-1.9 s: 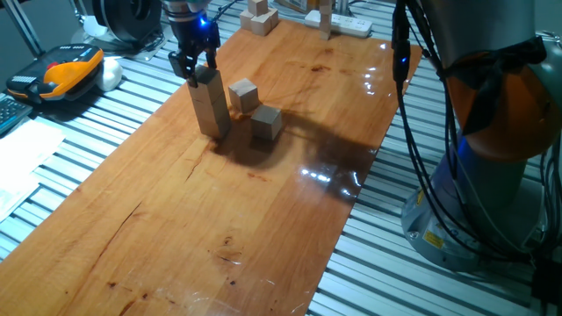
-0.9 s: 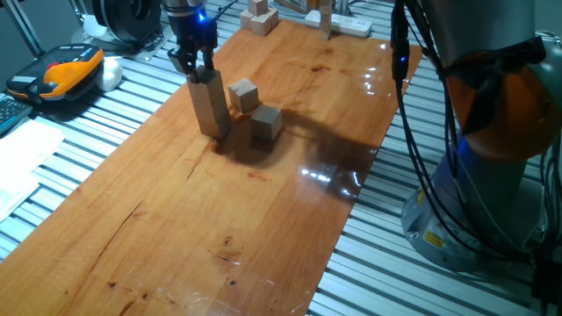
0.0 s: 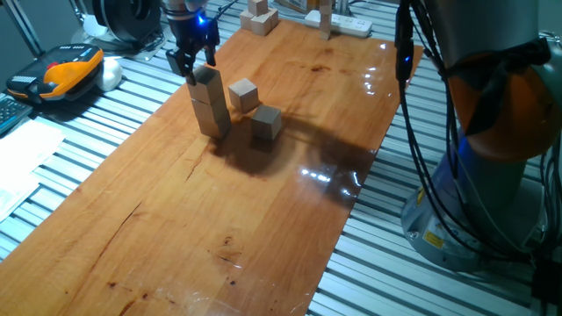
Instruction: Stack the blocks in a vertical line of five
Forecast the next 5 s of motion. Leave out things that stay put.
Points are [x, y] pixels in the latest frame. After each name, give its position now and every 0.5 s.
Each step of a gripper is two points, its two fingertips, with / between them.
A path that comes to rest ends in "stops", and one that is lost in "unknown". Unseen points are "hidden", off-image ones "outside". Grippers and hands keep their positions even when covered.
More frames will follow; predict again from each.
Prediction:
gripper: [193, 81]/[211, 64] [194, 81]/[210, 67] [198, 79]/[206, 72] [197, 80]/[208, 70] [196, 81]/[209, 69] [201, 78]/[206, 74] [203, 76]/[203, 76] [204, 76]/[204, 76] stops

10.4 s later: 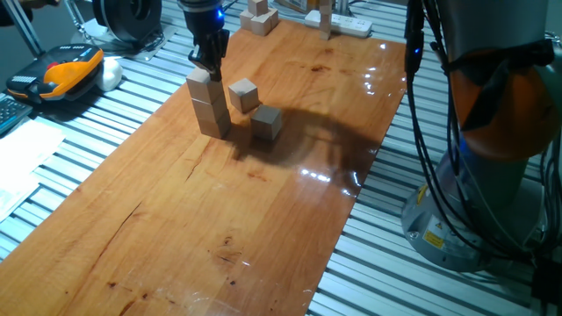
gripper: [216, 79]/[216, 79] [216, 79]/[216, 79] [217, 79]/[217, 79] [217, 77]/[217, 77] [221, 61]/[221, 61] [230, 46]/[230, 46] [233, 42]/[233, 42] [234, 41]/[234, 41] [233, 42]/[233, 42] [235, 44]/[235, 44] [236, 48]/[237, 48]

